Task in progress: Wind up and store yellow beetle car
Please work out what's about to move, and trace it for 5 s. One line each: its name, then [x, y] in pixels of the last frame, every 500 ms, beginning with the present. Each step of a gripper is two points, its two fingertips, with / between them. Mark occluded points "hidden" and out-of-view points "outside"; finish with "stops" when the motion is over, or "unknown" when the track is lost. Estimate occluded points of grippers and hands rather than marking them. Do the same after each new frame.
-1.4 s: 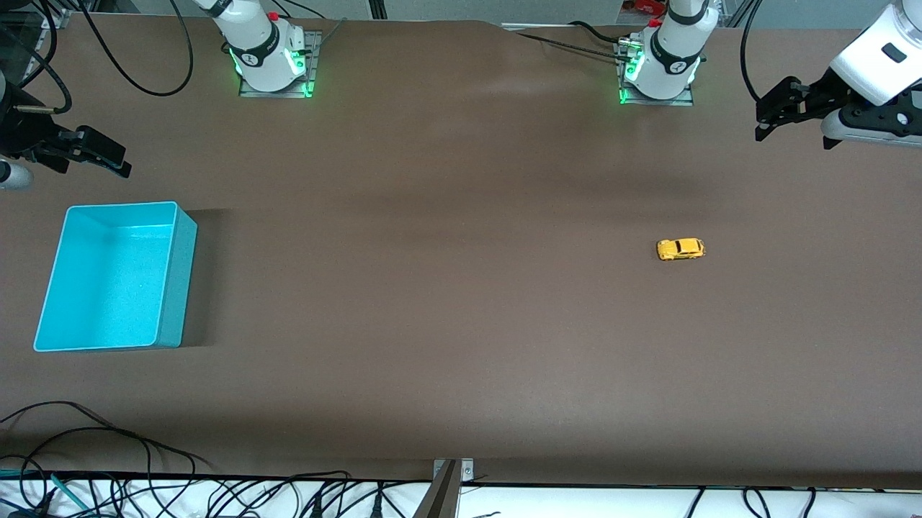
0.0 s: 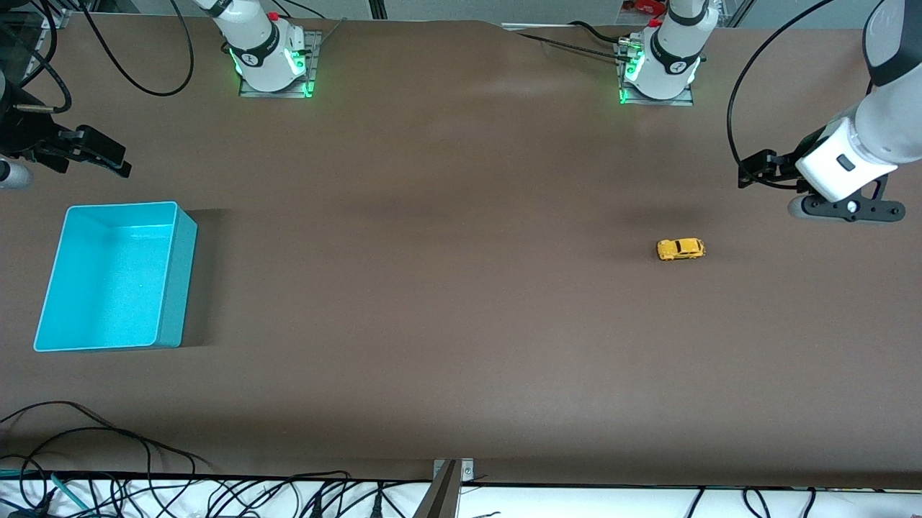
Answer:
robot's left gripper: [743, 180]/[796, 185] [742, 181]/[795, 186] [759, 169]/[815, 174] [768, 150]/[827, 152] [765, 152]/[824, 154] [739, 195]/[792, 197] [724, 218]/[772, 218] [701, 231]/[745, 231] [682, 224]/[722, 235] [685, 219]/[715, 245] [689, 223]/[703, 257]

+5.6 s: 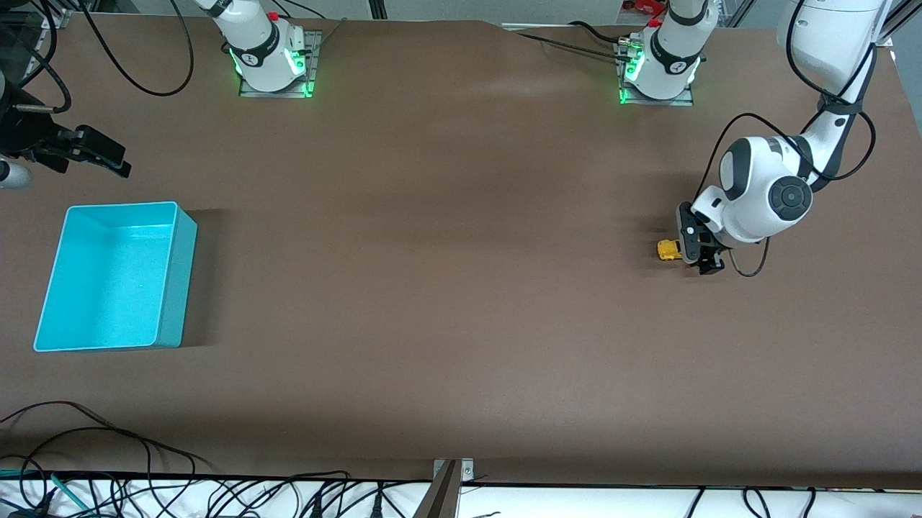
yellow toy beetle car: [680, 249] [680, 249] [682, 249] [690, 249] [708, 249] [721, 249] [682, 250] [610, 251] [512, 252] [407, 254] [354, 255]
robot's left gripper: [689, 230]/[695, 264] [685, 240]/[686, 256] [685, 240]/[686, 257] [694, 240]/[696, 257] [713, 239]/[714, 256] [729, 239]/[730, 255] [728, 237]/[731, 261] [729, 234]/[733, 270] [731, 236]/[736, 272] [741, 239]/[748, 275] [749, 232]/[757, 270]

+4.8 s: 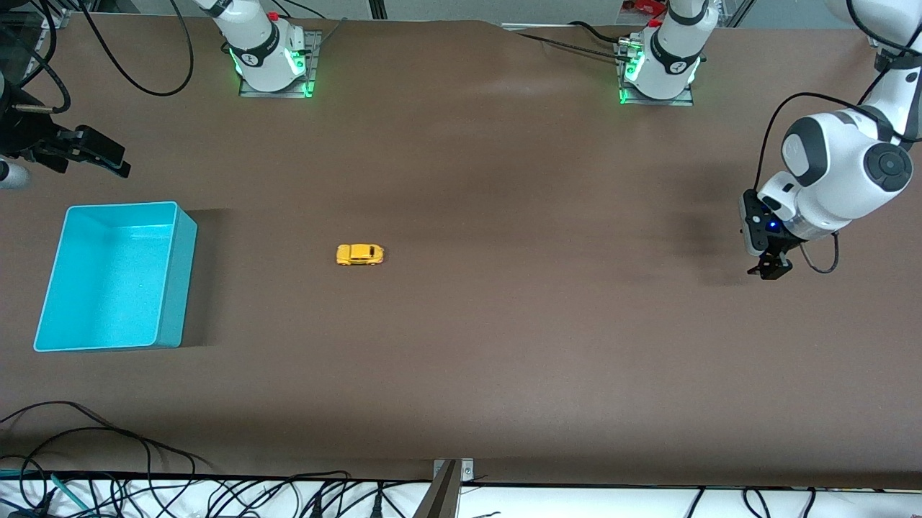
yellow toy beetle car: [360, 255] [343, 255] [343, 255] [343, 255] [343, 255] [343, 255] [343, 255] [340, 254] [330, 256] [271, 269] [176, 266]
robot's left gripper: [745, 234]/[752, 271] [756, 225]/[764, 263] [783, 213]/[793, 256] [809, 176]/[832, 223] [820, 136]/[870, 175] [802, 129]/[860, 156] [797, 128]/[860, 146] [791, 127]/[854, 140] stops
robot's right gripper: [68, 168]/[125, 172] [70, 164]/[127, 168] [111, 168]/[157, 189] [210, 209]/[239, 244] [295, 231]/[305, 272] [338, 236]/[339, 274] [341, 232]/[342, 267] [342, 243]/[342, 260] [330, 245]/[331, 264] [270, 259]/[276, 280] [168, 257]/[182, 274]

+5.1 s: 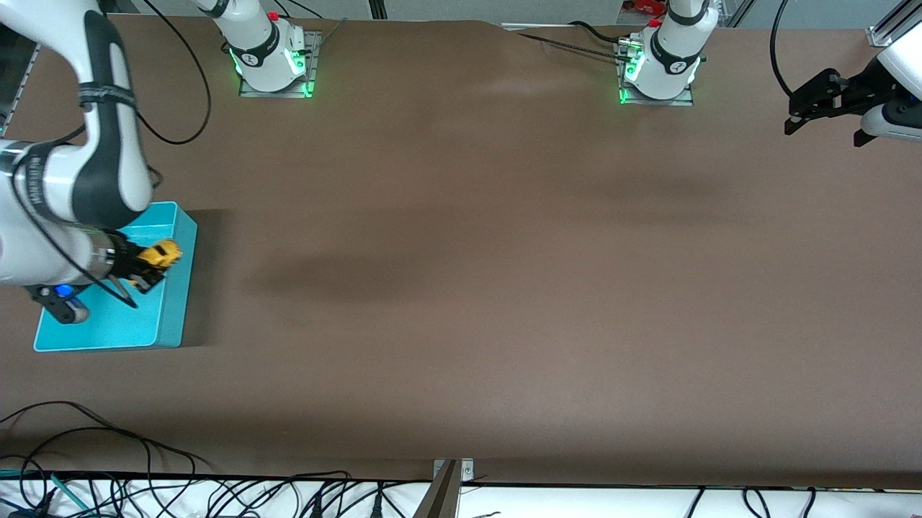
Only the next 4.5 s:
yellow toy beetle car: [151, 263] [127, 251] [133, 249] [143, 254] stops
robot's right gripper: [144, 253]/[159, 270] [98, 245]/[114, 257] [128, 245]/[142, 256] [119, 240]/[149, 262] [78, 247]/[115, 270] [69, 266]/[115, 285] [44, 213]/[97, 224] [68, 189]/[123, 195] [68, 176]/[124, 182] [66, 165]/[123, 171]

